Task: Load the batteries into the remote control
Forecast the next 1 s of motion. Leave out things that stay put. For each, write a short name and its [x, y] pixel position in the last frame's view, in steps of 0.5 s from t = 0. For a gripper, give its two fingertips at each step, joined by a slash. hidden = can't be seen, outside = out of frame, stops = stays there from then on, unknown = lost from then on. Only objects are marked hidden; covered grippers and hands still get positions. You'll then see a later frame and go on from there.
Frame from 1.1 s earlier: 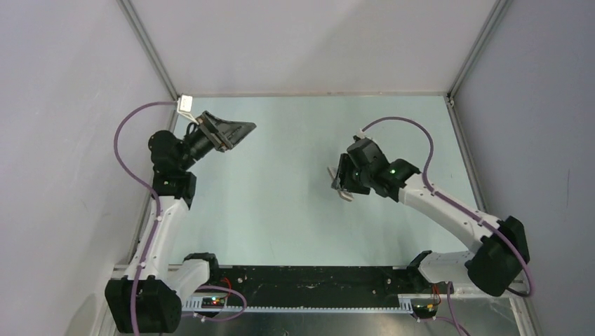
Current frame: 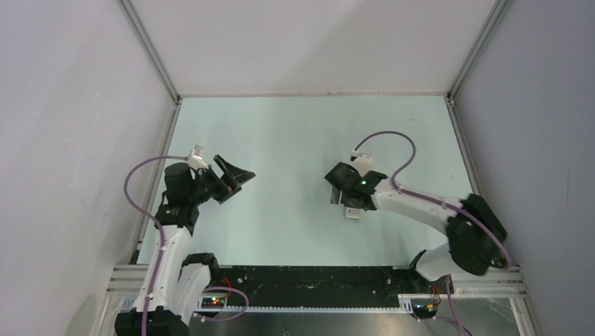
robot's left gripper: [241, 186]/[253, 174] [226, 186]/[243, 177] [223, 187]/[241, 179]
robot's right gripper: [341, 198]/[365, 201] [404, 185]/[428, 200] [458, 192]/[475, 209]

